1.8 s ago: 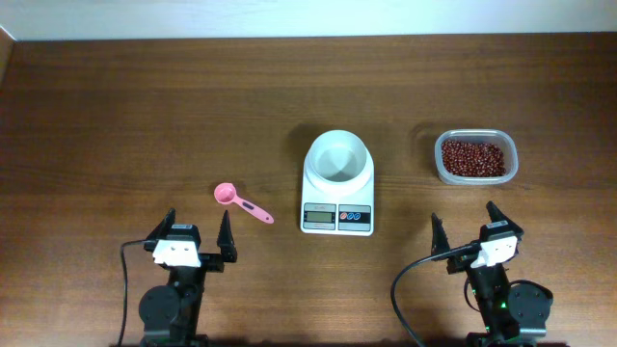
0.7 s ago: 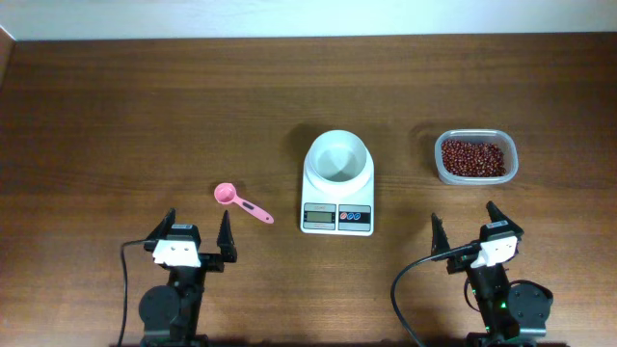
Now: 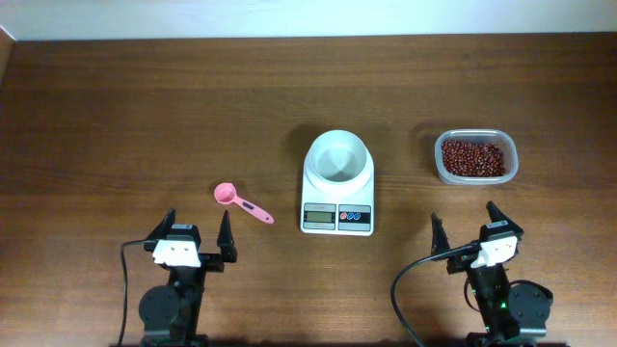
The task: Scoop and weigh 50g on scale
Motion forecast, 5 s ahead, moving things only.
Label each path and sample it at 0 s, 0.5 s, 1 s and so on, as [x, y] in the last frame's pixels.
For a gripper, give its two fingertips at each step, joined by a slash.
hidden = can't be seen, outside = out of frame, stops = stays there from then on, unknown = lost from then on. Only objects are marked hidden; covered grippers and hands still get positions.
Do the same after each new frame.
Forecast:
robot's left gripper: [175, 210]/[226, 212] [175, 210]/[226, 212] [175, 210]/[226, 212] [175, 210]/[226, 212] [156, 213]/[209, 209] [135, 199]/[198, 196] [117, 179]/[185, 176] [146, 135]/[208, 140] [196, 131]/[248, 155] [177, 158]/[217, 148] [163, 167]/[208, 143]

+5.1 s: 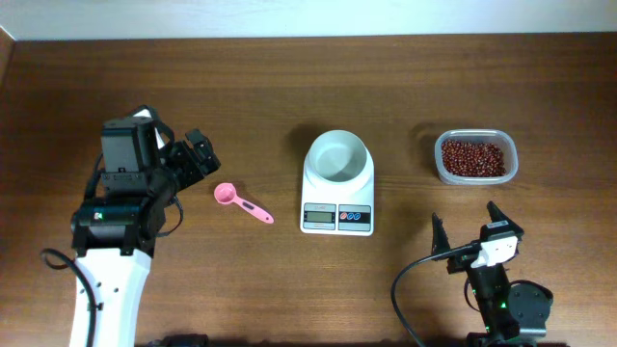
robot's left gripper: [164, 167]/[208, 143] [169, 195]/[203, 163] [174, 196]/[205, 167] [178, 196]/[205, 171] [181, 199]/[208, 174] [184, 201]/[210, 178] [192, 202]/[210, 186] [198, 205]/[213, 192] [197, 203]/[214, 188] [197, 202]/[214, 188] [205, 205]/[218, 193]

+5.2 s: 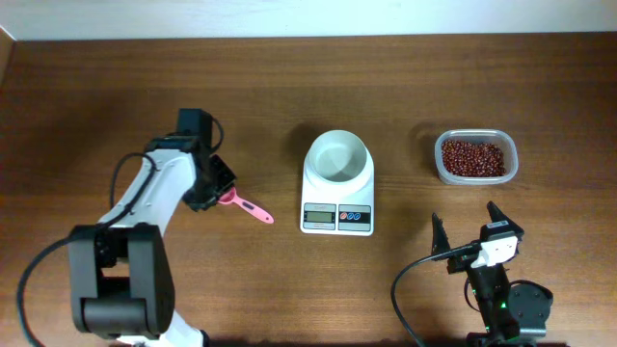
pink measuring scoop: [241, 201] [241, 201] [240, 203] [239, 208] [242, 212] [250, 212] [258, 211] [256, 212] [256, 212] [259, 211] [269, 207]
robot's left gripper: [214, 201]/[226, 191] [212, 206]/[228, 196] [218, 202]/[223, 198] [226, 199]/[226, 199] [227, 217]/[243, 195] [244, 206]/[244, 206] [245, 210]/[248, 204] [214, 191]/[225, 186] [227, 196]/[243, 192] [239, 200]/[239, 200] [251, 199]/[251, 199]

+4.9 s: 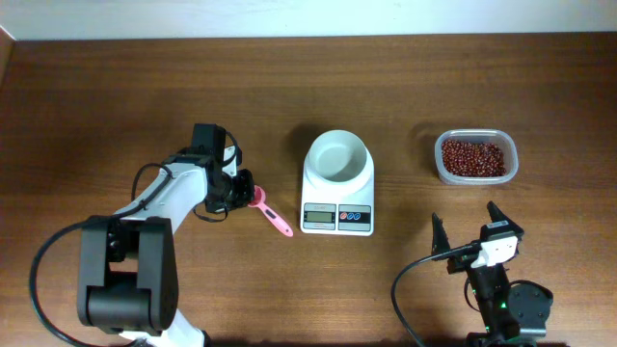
pink measuring scoop: [268, 209] [273, 200] [270, 187] [267, 176] [267, 175] [270, 177] [282, 183] [299, 193] [317, 213] [329, 226] [332, 228]
robot's left gripper: [249, 200]/[249, 200] [252, 198]/[252, 198] [241, 173]/[241, 173] [241, 178]/[241, 178] [241, 179]/[241, 179] [241, 180]/[241, 180] [248, 189]/[248, 189] [274, 199]/[274, 199] [293, 210]/[293, 210] [302, 219]/[302, 219] [307, 226]/[307, 226]
robot's right gripper: [436, 214]/[487, 203] [436, 214]/[487, 203] [436, 214]/[487, 203] [435, 214]/[486, 203] [429, 215]/[443, 218] [419, 211]/[434, 226] [408, 215]/[418, 226] [386, 228]/[398, 236] [350, 229]/[366, 228] [327, 232]/[340, 230] [330, 231]/[337, 231]

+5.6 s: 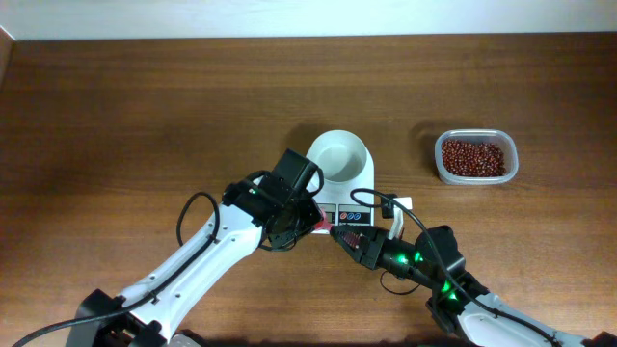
pink measuring scoop: [336, 229] [338, 231] [338, 231] [339, 224] [360, 195] [399, 175] [408, 179] [406, 180] [413, 166] [470, 156] [517, 133]
robot's left gripper: [309, 226]/[309, 226] [311, 228]/[311, 228] [303, 231]/[316, 223] [282, 210]/[316, 193] [265, 199]/[306, 181] [269, 198]/[304, 183] [302, 193]/[302, 193] [327, 201]/[327, 201] [343, 213]/[343, 213] [342, 211]/[346, 214] [340, 204]/[355, 214]
robot's right gripper: [332, 230]/[337, 230] [335, 232]/[337, 232] [336, 232]/[336, 232] [336, 230]/[336, 230] [359, 200]/[359, 200] [409, 180]/[409, 180] [416, 187]/[416, 187] [414, 188]/[414, 188] [422, 174]/[422, 174] [477, 170]/[477, 170] [522, 126]/[523, 126]

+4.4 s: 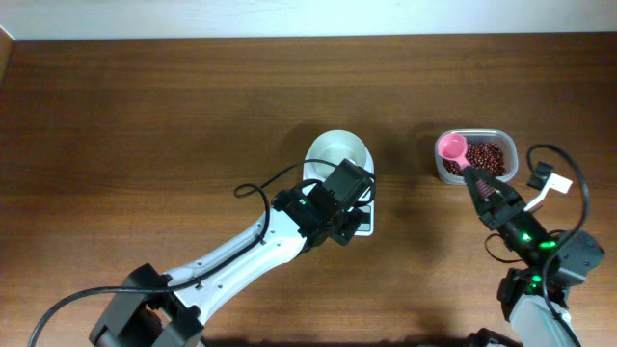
pink measuring scoop: [463, 162] [501, 131] [577, 142] [529, 171] [500, 183] [496, 178] [490, 178] [485, 174] [472, 162] [469, 159] [472, 165]
robot's left gripper: [344, 213]/[344, 213] [340, 205]/[354, 214] [335, 201]/[360, 218] [330, 197]/[365, 221] stops
robot's right gripper: [467, 170]/[467, 170] [506, 138]/[506, 138] [572, 145]/[572, 145] [514, 190]/[514, 191] [507, 184]/[507, 184] [497, 180]/[497, 180] [495, 181]/[495, 181] [485, 172]/[485, 172] [474, 162]/[474, 162] [471, 160]/[471, 160] [473, 165]/[473, 166]

